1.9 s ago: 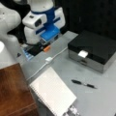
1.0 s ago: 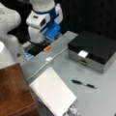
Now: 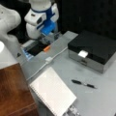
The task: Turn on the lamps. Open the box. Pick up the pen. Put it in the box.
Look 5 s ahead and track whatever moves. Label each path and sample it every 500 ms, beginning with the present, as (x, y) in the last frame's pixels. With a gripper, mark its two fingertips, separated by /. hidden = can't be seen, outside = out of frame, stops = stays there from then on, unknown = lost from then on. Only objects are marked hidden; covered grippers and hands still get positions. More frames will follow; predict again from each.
gripper: (41, 39)/(50, 30) (36, 39)/(45, 31) (36, 42)/(45, 34) (37, 41)/(43, 36) (40, 40)/(41, 40) (40, 43)/(40, 43) (41, 47)/(41, 47) (43, 47)/(43, 47) (44, 51)/(44, 51) (45, 53)/(45, 53) (46, 56)/(46, 56)

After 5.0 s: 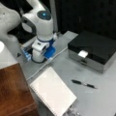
gripper: (46, 56)/(46, 56) (47, 58)/(47, 58) (48, 60)/(48, 60) (48, 62)/(48, 62) (48, 62)/(48, 62) (46, 56)/(46, 56) (46, 53)/(46, 53) (44, 48)/(44, 48) (43, 45)/(45, 43) (41, 46)/(48, 38) (43, 45)/(52, 36)

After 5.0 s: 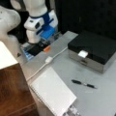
gripper: (43, 45)/(52, 36) (50, 43)/(59, 34) (60, 45)/(70, 36) (68, 48)/(78, 39) (72, 52)/(82, 42) (73, 56)/(82, 44) (73, 59)/(80, 47) (73, 60)/(80, 47) (74, 61)/(81, 48) (75, 61)/(82, 48) (77, 60)/(83, 48)

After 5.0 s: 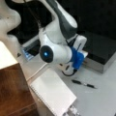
black box lid: (94, 44) (94, 44) (94, 44) (94, 44) (94, 44) (94, 44) (94, 43) (94, 42) (95, 41) (95, 38) (95, 36)
gripper: (77, 60)/(83, 48) (78, 59)/(85, 47) (79, 59)/(86, 47) (79, 59)/(86, 47) (80, 59)/(85, 49) (83, 54)/(85, 51) (84, 54)/(85, 52) (84, 52)/(85, 50) (84, 50)/(85, 48) (85, 44)/(86, 42) (86, 40)/(87, 38)

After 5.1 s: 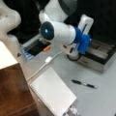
black box lid: (96, 35) (97, 32) (98, 29) (100, 27) (101, 25) (102, 24) (103, 24) (103, 23) (104, 23) stops
gripper: (87, 39)/(88, 37) (89, 32)/(90, 30) (92, 27)/(93, 25) (95, 20)/(96, 18) (98, 18)/(99, 15) (101, 14)/(102, 12) (102, 13)/(103, 11) (104, 12)/(105, 10) (105, 11)/(106, 9) (106, 12)/(107, 9) (106, 18)/(112, 5)

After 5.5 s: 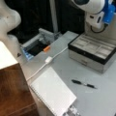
black box lid: (104, 22) (106, 22) (107, 21) stops
gripper: (105, 18)/(112, 3) (105, 15)/(111, 0) (105, 14)/outside (104, 12)/outside (100, 16)/outside (94, 23)/(103, 7) (89, 30)/(97, 14) (85, 35)/(91, 22) (85, 39)/(87, 28) (87, 53)/(84, 41) (88, 61)/(85, 49)

